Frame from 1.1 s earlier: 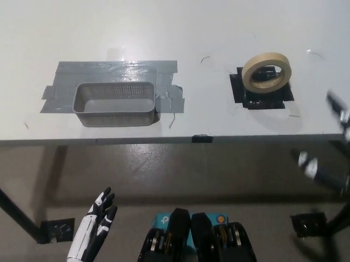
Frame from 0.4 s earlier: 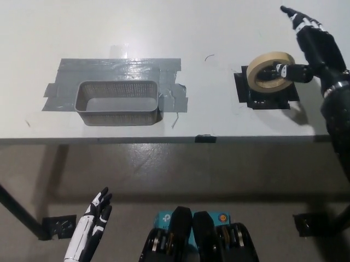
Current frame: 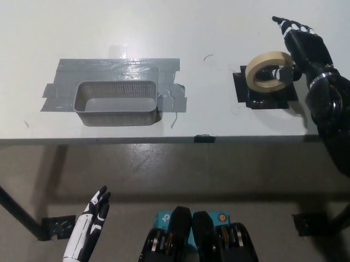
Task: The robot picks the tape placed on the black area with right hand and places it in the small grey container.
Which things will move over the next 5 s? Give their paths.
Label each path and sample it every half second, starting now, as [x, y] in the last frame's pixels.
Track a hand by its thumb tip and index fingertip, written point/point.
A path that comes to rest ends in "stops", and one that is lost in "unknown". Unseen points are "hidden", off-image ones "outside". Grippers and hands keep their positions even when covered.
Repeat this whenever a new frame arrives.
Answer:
beige masking tape roll: [270, 72] [270, 72] [269, 72] [268, 73] [256, 72] [193, 50] [146, 52] [120, 70] [130, 87] [136, 86] [141, 86]
left robot hand: [107, 205]/[109, 193] [106, 198]/[108, 190] [105, 195]/[108, 187] [104, 196]/[108, 184] [104, 198]/[107, 186] [103, 199]/[107, 188] [106, 198]/[111, 186] [110, 196]/[115, 183] [114, 198]/[118, 185] [114, 195]/[118, 181] [117, 194]/[119, 181]
right robot hand: [266, 74]/[274, 18] [264, 71]/[270, 17] [266, 73]/[269, 31] [266, 74]/[266, 52] [250, 71]/[249, 43] [193, 48]/[188, 10] [146, 47]/[135, 6] [120, 62]/[100, 15] [127, 80]/[114, 40] [133, 86]/[124, 34] [131, 87]/[118, 32]

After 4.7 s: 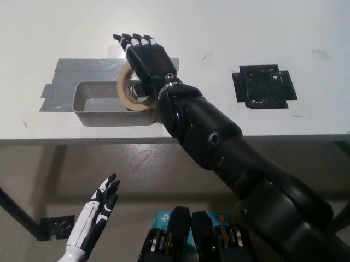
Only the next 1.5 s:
right robot hand: [129, 88]/[115, 36] [132, 86]/[119, 29] [146, 63]/[147, 6] [227, 102]/[231, 32]

